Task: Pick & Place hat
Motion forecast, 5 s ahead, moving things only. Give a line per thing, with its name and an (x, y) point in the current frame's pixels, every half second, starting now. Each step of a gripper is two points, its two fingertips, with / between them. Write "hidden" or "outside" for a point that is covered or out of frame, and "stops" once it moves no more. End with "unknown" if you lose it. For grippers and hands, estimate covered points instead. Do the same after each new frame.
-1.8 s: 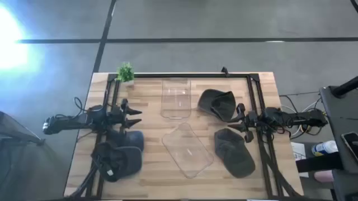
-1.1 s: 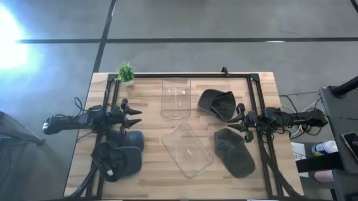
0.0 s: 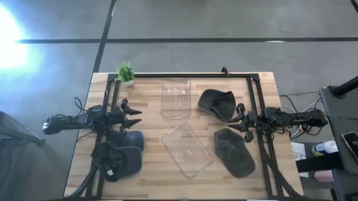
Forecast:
robot's right gripper: (228, 125)/(227, 123) (228, 125)/(227, 123) (232, 106)/(231, 105) (223, 109)/(223, 108) (213, 114)/(216, 110) (203, 121)/(206, 114) (204, 120)/(207, 113) (207, 121)/(208, 113) (205, 116)/(207, 109) (205, 109)/(207, 106) (205, 105)/(205, 105)

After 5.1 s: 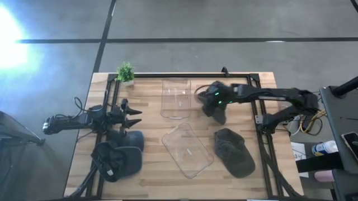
charcoal baseball cap: (214, 106) (202, 112) (193, 134) (189, 149) (192, 154) (197, 155) (196, 155) (193, 156) (182, 159) (179, 160) (179, 160)
clear plastic tray: (187, 150) (187, 150) (187, 150) (187, 150) (189, 152) (194, 152) (196, 152) (194, 153) (183, 156) stops
robot's right gripper: (205, 103)/(205, 103) (200, 103)/(200, 102) (188, 132)/(188, 132) (178, 135)/(179, 135) (183, 145)/(183, 145) (188, 146)/(191, 144) (206, 146)/(210, 140) (212, 160)/(216, 155) (201, 163)/(205, 159) (224, 156)/(229, 150) (232, 160)/(237, 154)

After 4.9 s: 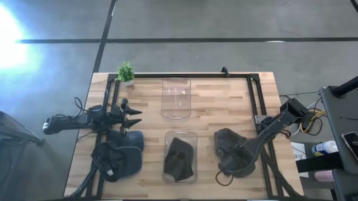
dark gray baseball cap: (234, 152) (234, 152) (234, 152) (234, 152) (231, 147) (229, 142) (226, 136) (222, 127) (217, 118) (213, 110) (213, 108)
robot's right gripper: (230, 161)/(235, 155) (240, 172)/(245, 166) (245, 189)/(252, 185) (243, 187)/(250, 184) (230, 162)/(236, 159) (232, 160)/(239, 159) (232, 162)/(239, 161) (226, 152)/(232, 150) (223, 138)/(229, 137) (218, 126)/(223, 126) (223, 117)/(228, 119)

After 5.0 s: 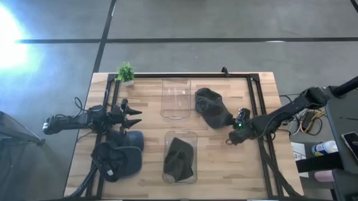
dark gray baseball cap: (213, 108) (212, 108) (211, 105) (209, 101) (208, 98) (209, 89) (204, 78) (191, 132) (189, 159) (183, 158) (177, 158)
robot's right gripper: (223, 117)/(228, 119) (222, 124)/(227, 127) (221, 116)/(225, 119) (220, 113)/(223, 115) (220, 111)/(221, 112) (219, 107)/(219, 107) (220, 93)/(220, 93) (215, 128)/(215, 128) (206, 145)/(206, 145) (184, 146)/(184, 146) (188, 152)/(188, 152)

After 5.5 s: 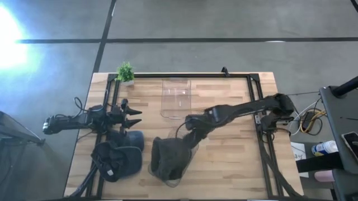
navy baseball cap: (117, 161) (117, 161) (117, 161) (117, 161) (117, 161) (117, 161) (117, 161) (117, 161) (118, 158) (138, 124) (159, 102)
robot's left gripper: (142, 114)/(142, 120) (141, 111)/(141, 118) (141, 112)/(139, 116) (138, 105)/(135, 104) (134, 122)/(136, 126) (130, 136)/(131, 140) (129, 144)/(127, 150) (127, 145)/(126, 151) (127, 147)/(127, 147) (136, 119)/(136, 119) (146, 90)/(147, 90)
robot's right gripper: (193, 141)/(193, 141) (198, 134)/(199, 134) (199, 136)/(199, 136) (199, 133)/(200, 133) (201, 133)/(201, 133) (203, 133)/(203, 133) (203, 133)/(203, 133) (203, 133)/(203, 133) (204, 133)/(204, 132) (206, 128)/(206, 128) (209, 118)/(209, 118)

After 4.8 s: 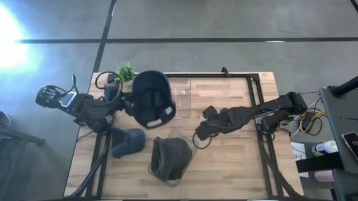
navy baseball cap: (153, 99) (168, 92) (174, 90) (174, 95) stops
blue denim cap: (127, 141) (127, 141) (127, 141) (127, 141) (127, 141) (127, 141) (127, 141) (133, 141) (143, 137) (135, 138) (133, 145)
robot's left gripper: (138, 92)/(138, 92) (156, 78)/(156, 78) (166, 84)/(166, 84) (162, 87)/(162, 87) (167, 91)/(170, 92) (153, 99)/(158, 102) (131, 130)/(133, 135) (133, 134)/(136, 138) (142, 132)/(145, 135) (133, 133)/(135, 137) (134, 142)/(136, 146)
robot's right gripper: (206, 123)/(206, 123) (213, 113)/(213, 113) (218, 110)/(218, 110) (218, 109)/(218, 109) (218, 109)/(218, 109) (216, 111)/(216, 111) (198, 113)/(198, 113) (197, 114)/(197, 114) (197, 120)/(197, 120) (203, 146)/(203, 146) (191, 140)/(191, 140)

